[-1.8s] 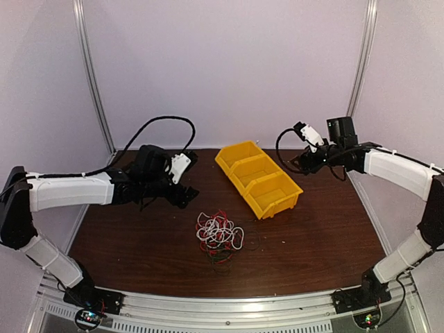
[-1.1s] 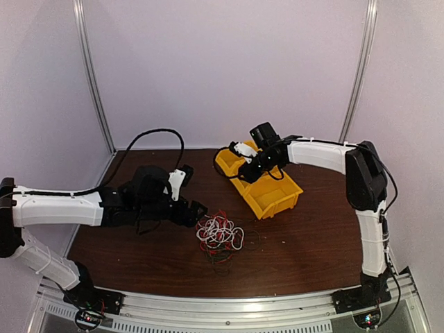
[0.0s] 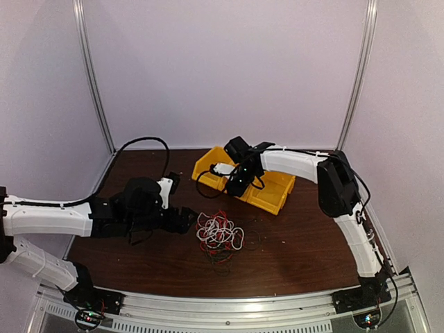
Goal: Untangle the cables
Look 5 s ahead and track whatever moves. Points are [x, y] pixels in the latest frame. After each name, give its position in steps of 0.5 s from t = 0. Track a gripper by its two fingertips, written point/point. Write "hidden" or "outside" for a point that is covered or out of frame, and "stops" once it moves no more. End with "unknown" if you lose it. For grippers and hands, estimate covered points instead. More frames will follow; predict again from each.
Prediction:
yellow three-compartment bin: [243, 180] [241, 185] [238, 190] [237, 194] stops
white cable: [221, 233] [222, 236] [223, 239] [225, 245] [224, 252] [224, 253] [224, 246] [228, 235] [238, 186] [260, 140] [289, 108]
white cable: [216, 230] [216, 231] [217, 233] [218, 236] [218, 245] [218, 249] [218, 246] [221, 244] [223, 243] [223, 242] [226, 237]
red cable: [216, 237] [217, 238] [217, 240] [218, 245] [218, 255] [219, 260] [222, 262] [223, 263] [225, 262] stops
thin black cable: [225, 252] [225, 253] [225, 254] [225, 259] [225, 269] [224, 274] [225, 275] [225, 275] [226, 275] stops
left gripper: [198, 215]/[189, 230] [208, 222]/[199, 236] [218, 229]/[209, 242] [226, 240]/[218, 253] [223, 243]/[214, 256] [223, 246]/[213, 260] [227, 249]/[214, 266] [239, 248]/[221, 268] [229, 249]/[216, 264] [224, 250]/[214, 263] [225, 250]/[214, 263]
right gripper: [226, 189]/[234, 196] [239, 198]/[252, 204] [253, 207]/[269, 213] [263, 216]/[283, 221] [250, 241]/[261, 246] [239, 249]/[245, 253] [236, 233]/[239, 236] [235, 219]/[238, 222] [254, 146]/[256, 150] [287, 79]/[288, 84] [325, 35]/[326, 39]

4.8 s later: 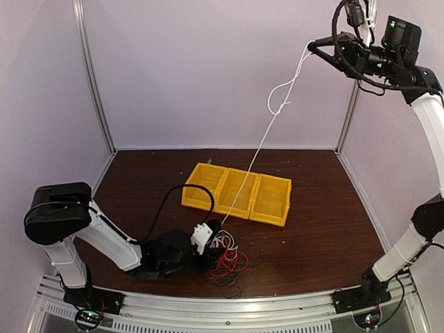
white cable: [276, 116] [308, 96] [293, 108] [290, 113] [290, 106] [291, 94] [288, 118] [281, 167] [282, 228] [267, 248] [263, 247]
white cable: [223, 242] [232, 229] [212, 223] [211, 215] [219, 215] [230, 214] [224, 215] [210, 221] [213, 227] [217, 229] [209, 228]
red cable: [228, 262] [229, 262] [203, 254] [188, 242] [189, 240] [193, 242] stops
thin black cable: [228, 275] [231, 275] [218, 269] [195, 258] [188, 254] [187, 253] stops
left gripper: [225, 250]/[214, 264] [224, 249]/[214, 262] [192, 234]/[185, 259] [163, 228]/[158, 251] [190, 219]/[184, 237] [236, 205]/[225, 221] [229, 207]/[220, 221] [209, 215]/[201, 228] [212, 227]/[202, 240] [214, 230]/[203, 243] [205, 228]/[198, 235]
right gripper: [308, 45]/[310, 49] [350, 19]/[350, 23] [341, 34]/[341, 38] [334, 48]/[335, 52] [330, 37]/[331, 42] [329, 21]/[330, 25] [330, 60]/[330, 64] [333, 127]/[335, 131] [339, 210]/[350, 213] [291, 221]/[309, 223] [242, 239]/[257, 240]

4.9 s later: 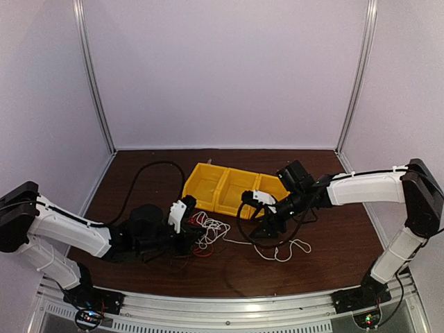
white cable: [264, 248] [262, 246] [260, 245] [259, 240] [263, 204] [277, 173] [278, 170] [276, 165] [286, 142] [296, 114] [299, 107]
white cable: [210, 228] [207, 227] [206, 227] [205, 227] [211, 227] [230, 224] [236, 226] [236, 227] [239, 228] [228, 236] [210, 235]
left gripper: [206, 230]/[198, 238] [204, 225]/[198, 231] [203, 224]/[198, 229] [200, 224]/[195, 230] [198, 232]/[190, 242] [199, 241]/[189, 255] [217, 234]/[203, 249] [244, 228]/[230, 240] [247, 233]/[233, 244] [227, 243]/[214, 257] [189, 243]/[180, 260]
right gripper: [250, 236]/[265, 237] [233, 241]/[247, 242] [228, 239]/[239, 240] [232, 229]/[236, 232] [262, 180]/[263, 185] [277, 132]/[278, 136] [279, 123]/[279, 128] [277, 118]/[277, 123] [290, 86]/[291, 90] [320, 40]/[321, 45] [331, 28]/[331, 33]

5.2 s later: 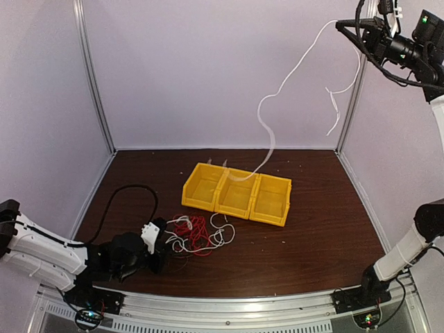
white cable: [300, 103] [329, 99] [305, 122] [285, 145] [278, 153] [282, 150] [287, 159] [282, 170] [272, 170] [264, 171] [265, 185]
white cable: [202, 235] [203, 239] [209, 242] stops
left gripper: [171, 243]/[164, 262] [167, 246]/[163, 264] [184, 250]/[179, 266] [191, 252]/[185, 268] [185, 251]/[181, 267] [183, 250]/[179, 267] [180, 248]/[176, 266] stops
right gripper: [336, 23]/[336, 27] [342, 46]/[343, 51] [314, 74]/[315, 78] [292, 100]/[292, 104] [285, 110]/[286, 114] [289, 108]/[290, 112] [292, 118]/[292, 121] [282, 127]/[283, 131] [271, 126]/[272, 131] [265, 128]/[265, 132] [265, 153]/[266, 155]

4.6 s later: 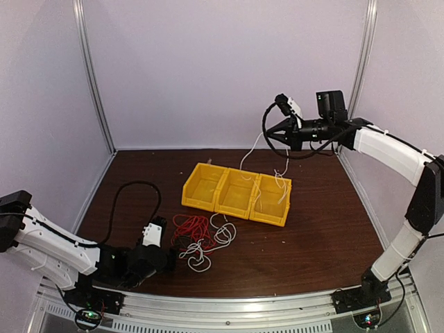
white cable: [266, 175] [264, 189] [263, 196] [265, 196] [267, 197] stops
right gripper: [264, 132]/[264, 135] [265, 160]/[266, 163] [262, 180]/[265, 184] [266, 186]/[273, 190] [266, 194]/[274, 199] [266, 192]/[275, 197] [267, 186]/[278, 189] [262, 187]/[273, 190] [257, 188]/[269, 191] [253, 191]/[269, 192] [250, 191]/[268, 194]

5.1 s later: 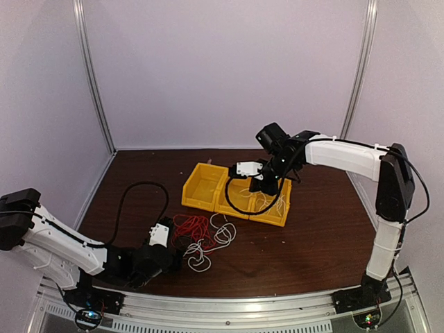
white cable: [210, 244] [210, 244] [210, 244] [210, 244] [210, 244] [210, 244] [210, 245] [213, 243] [214, 246] [215, 254] [215, 253]
left gripper: [183, 251]/[179, 269] [185, 252]/[180, 270] [187, 251]/[182, 269] [183, 198]/[180, 218] [188, 202]/[184, 218] [194, 233]/[188, 247] [194, 235]/[187, 248] [192, 234]/[186, 247] [180, 226]/[174, 237] [175, 223]/[168, 234] [175, 226]/[168, 237]
right gripper: [250, 191]/[268, 195] [281, 188]/[295, 194] [269, 200]/[281, 201] [273, 184]/[285, 186] [255, 204]/[270, 206] [232, 232]/[245, 232] [226, 231]/[234, 233] [230, 224]/[237, 225] [228, 229]/[235, 229] [236, 243]/[246, 243] [238, 236]/[252, 238]

